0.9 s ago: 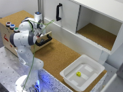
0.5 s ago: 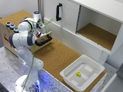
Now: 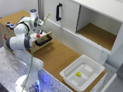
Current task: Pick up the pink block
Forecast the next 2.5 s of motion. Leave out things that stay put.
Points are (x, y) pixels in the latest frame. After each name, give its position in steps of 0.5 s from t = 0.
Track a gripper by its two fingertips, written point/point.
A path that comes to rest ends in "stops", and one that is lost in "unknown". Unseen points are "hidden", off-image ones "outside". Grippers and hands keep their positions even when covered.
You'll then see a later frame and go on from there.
gripper: (41, 31)/(35, 30) (40, 30)/(33, 30) (40, 30)/(35, 32) (41, 31)/(37, 34) (41, 32)/(38, 36) (40, 32)/(38, 34)

